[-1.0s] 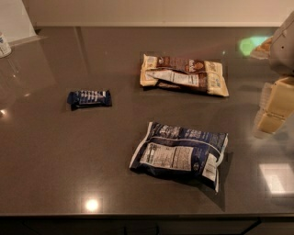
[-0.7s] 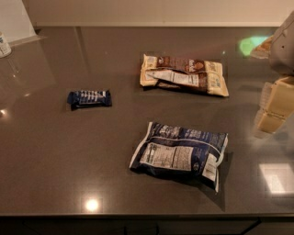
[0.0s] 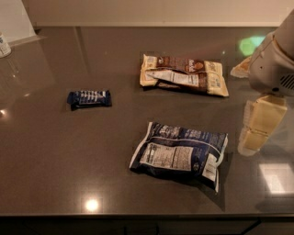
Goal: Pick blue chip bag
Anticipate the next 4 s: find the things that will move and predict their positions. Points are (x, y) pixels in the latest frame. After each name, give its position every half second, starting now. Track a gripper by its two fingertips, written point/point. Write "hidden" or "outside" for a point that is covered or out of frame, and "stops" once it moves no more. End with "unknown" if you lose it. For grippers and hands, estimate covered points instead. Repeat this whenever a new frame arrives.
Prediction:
blue chip bag: (180, 153) (180, 153) (180, 153) (180, 153) (178, 152) (177, 141) (183, 124) (182, 106) (181, 89)
robot gripper: (244, 154)/(231, 73) (224, 175)/(213, 94) (207, 189)/(199, 109) (197, 186)/(194, 120) (192, 176)/(191, 129) (192, 158)/(192, 125) (196, 135)/(197, 107) (197, 118)/(199, 89) (199, 101)/(200, 70)

